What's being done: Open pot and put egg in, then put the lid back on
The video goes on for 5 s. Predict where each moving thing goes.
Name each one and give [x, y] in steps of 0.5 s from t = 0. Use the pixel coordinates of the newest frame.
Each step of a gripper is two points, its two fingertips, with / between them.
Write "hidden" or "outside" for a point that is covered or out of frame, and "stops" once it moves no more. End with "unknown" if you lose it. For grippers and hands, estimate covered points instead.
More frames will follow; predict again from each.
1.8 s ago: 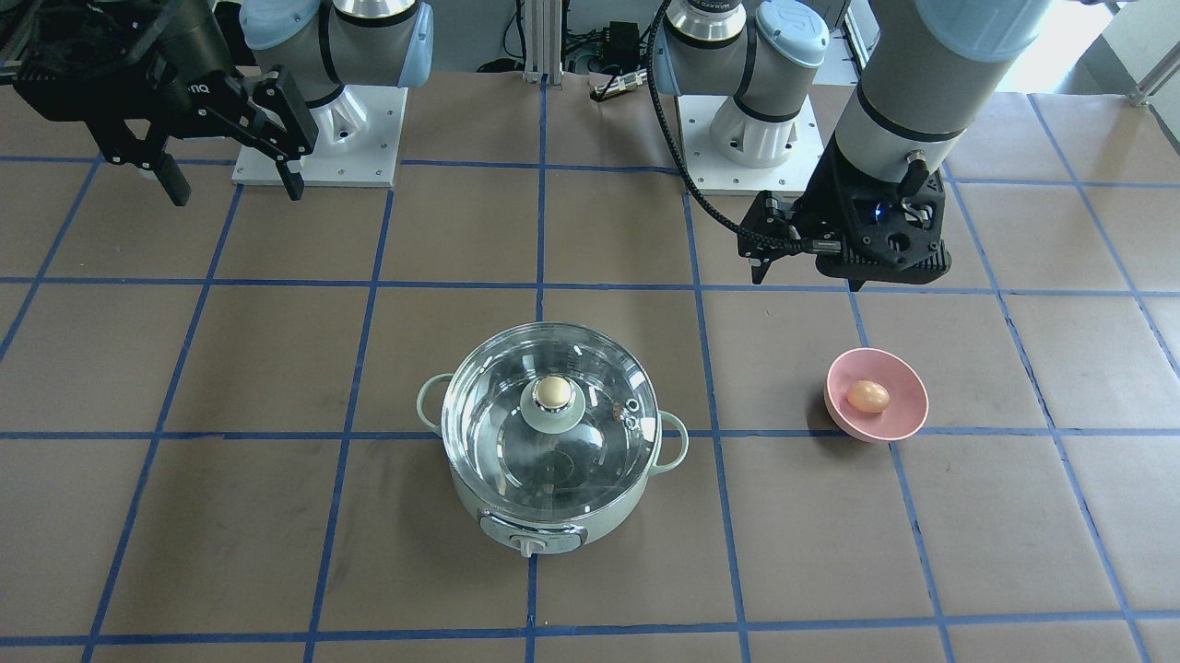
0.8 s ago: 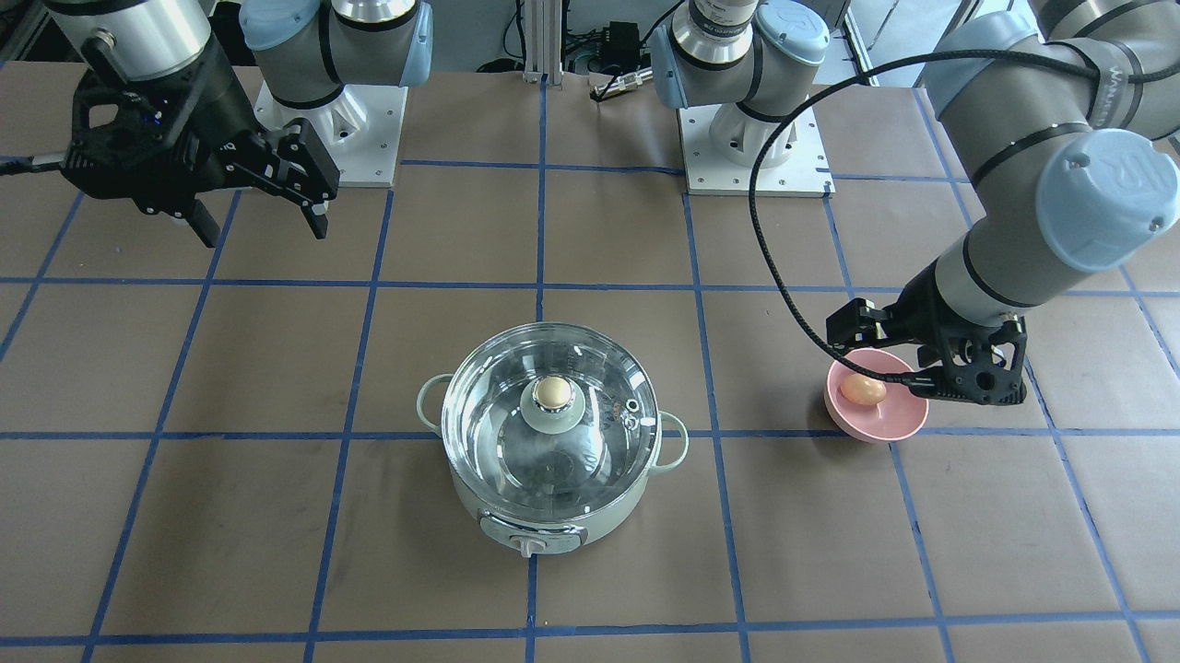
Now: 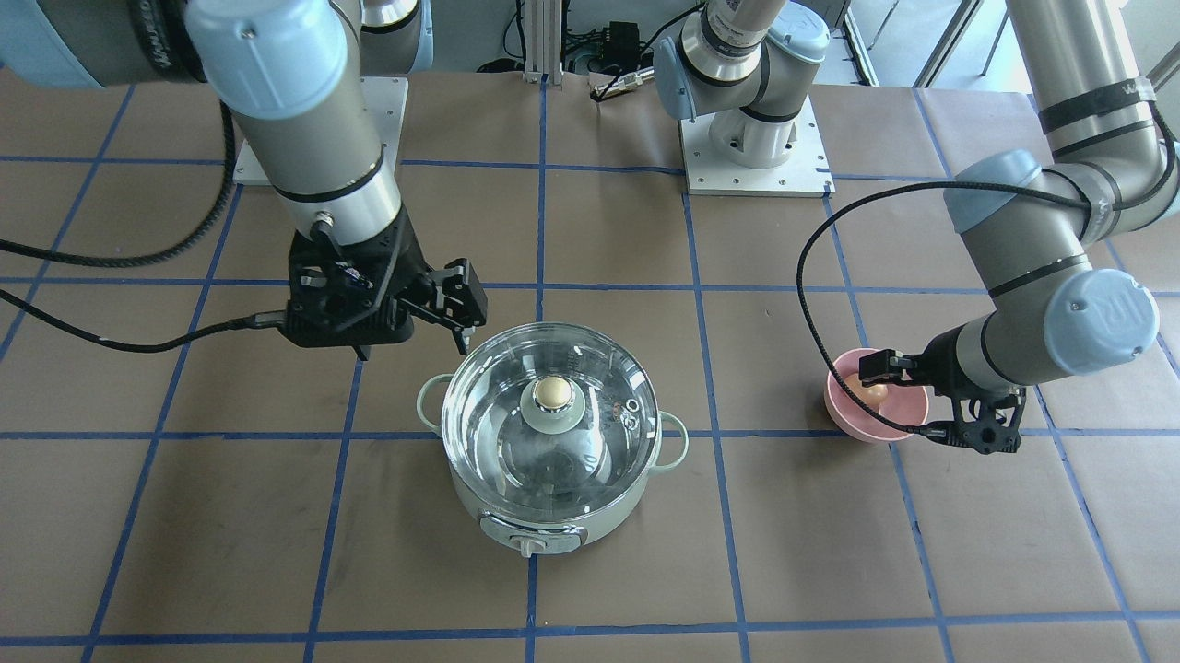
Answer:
glass pot lid with knob: [551, 420] [551, 420] [551, 420] [551, 420] [549, 420] [513, 413] [443, 398] [373, 383] [316, 370] [263, 357] [211, 344]
brown egg: [863, 390] hidden hidden hidden hidden hidden hidden hidden hidden hidden [538, 396]
robot's left gripper: [932, 387]/[866, 380] [920, 396]/[857, 389] [911, 398]/[849, 391] [903, 401]/[843, 394] [900, 401]/[846, 394] [895, 401]/[844, 395] [887, 400]/[848, 395] [896, 388]/[855, 384] [871, 374]/[825, 368] [736, 382]/[684, 375] [590, 404]/[539, 390]
robot's right gripper: [458, 353]/[368, 356] [527, 388]/[445, 384] [561, 408]/[482, 399] [579, 401]/[501, 391] [582, 400]/[514, 392] [564, 405]/[521, 402] [549, 394]/[504, 391] [426, 370]/[376, 366] [300, 331]/[247, 328] [230, 320]/[175, 319] [219, 314]/[163, 315]

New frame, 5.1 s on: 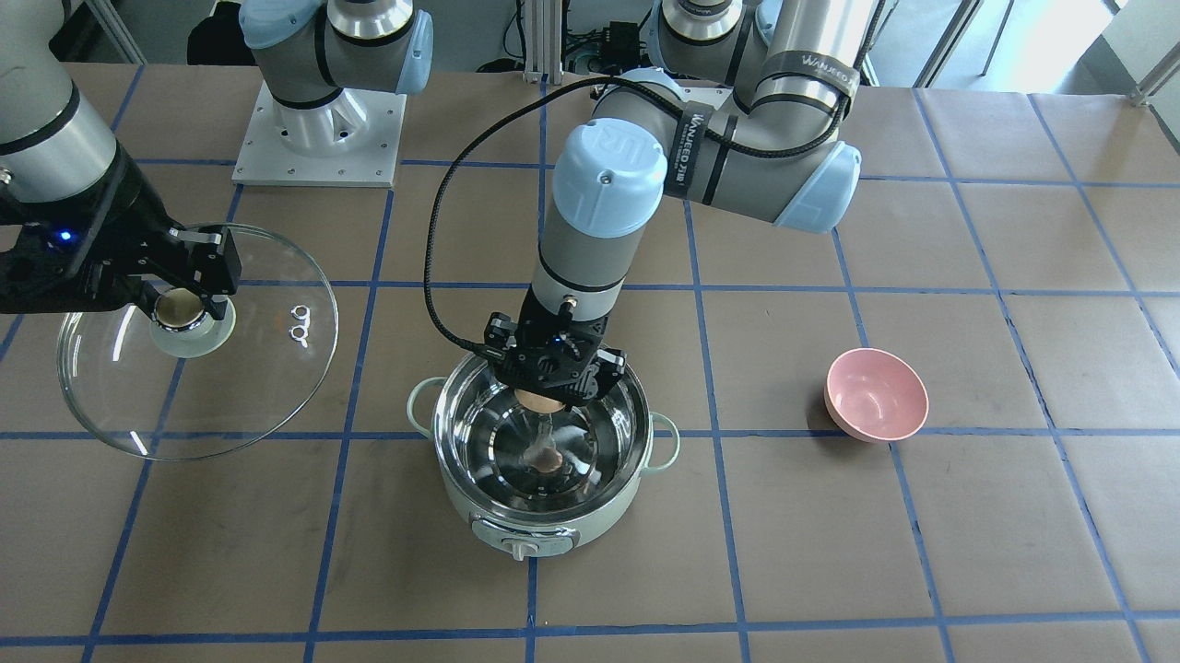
glass pot lid with knob: [197, 341] [187, 341] [182, 340] [196, 339] [209, 338] [245, 344] [345, 373] [446, 402] [511, 415] [534, 413] [539, 416]
brown egg: [538, 396] [531, 424] [525, 445] [525, 440] stops
robot's left gripper: [567, 406]/[517, 391] [545, 425]/[499, 409] [543, 445]/[498, 428] [549, 445]/[490, 423] [566, 392]/[489, 372] [721, 268]/[635, 261] [785, 223]/[701, 220] [840, 235]/[757, 232] stops
robot's right gripper: [217, 313]/[161, 314] [194, 313]/[138, 314] [197, 313]/[142, 314] [197, 310]/[142, 312] [200, 309]/[145, 310] [249, 313]/[195, 312] [339, 341]/[286, 339] [461, 384]/[412, 378] [543, 390]/[497, 384] [558, 392]/[514, 385] [568, 395]/[525, 388]

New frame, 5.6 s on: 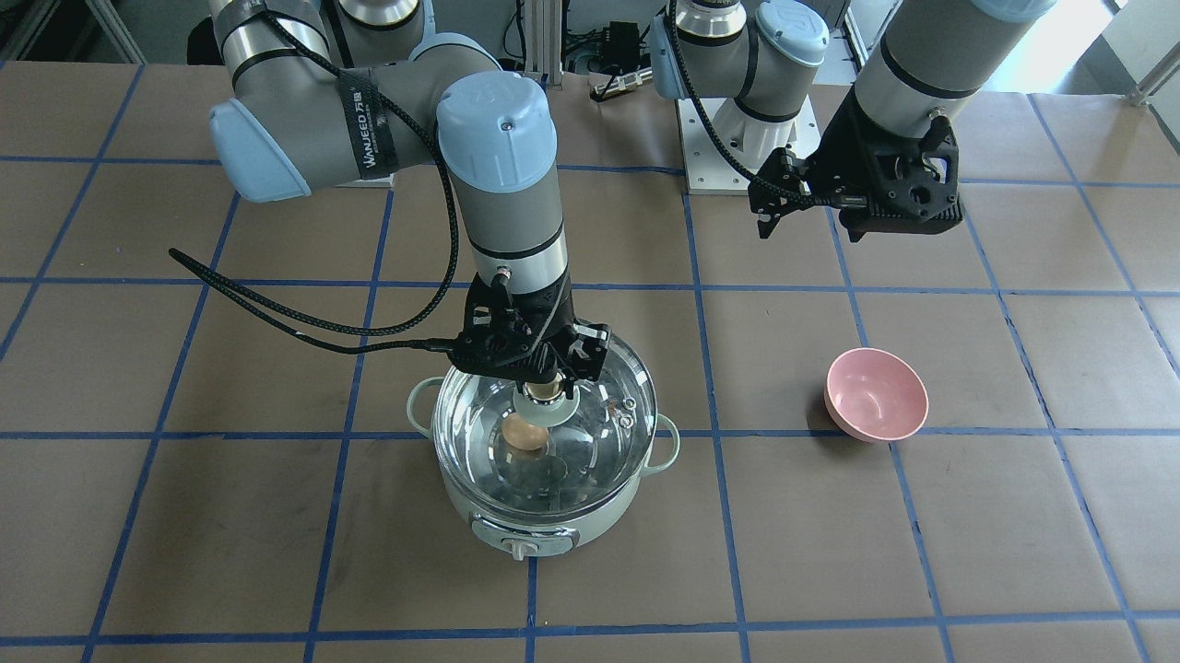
robot's left gripper: [845, 237]/[764, 234] [845, 238]/[764, 235] [846, 238]/[764, 236] [847, 239]/[765, 237] [846, 239]/[765, 237] [847, 239]/[765, 237] [851, 237]/[768, 235] [862, 234]/[777, 233] [856, 221]/[768, 220] [851, 208]/[762, 207] [849, 207]/[761, 205]
robot's right gripper: [568, 400]/[525, 393] [566, 402]/[523, 396] [565, 403]/[522, 398] [565, 403]/[514, 398] [531, 401]/[457, 394] [362, 276]/[273, 272] [332, 169]/[232, 169] [328, 169]/[226, 177] [319, 178]/[217, 185] stops

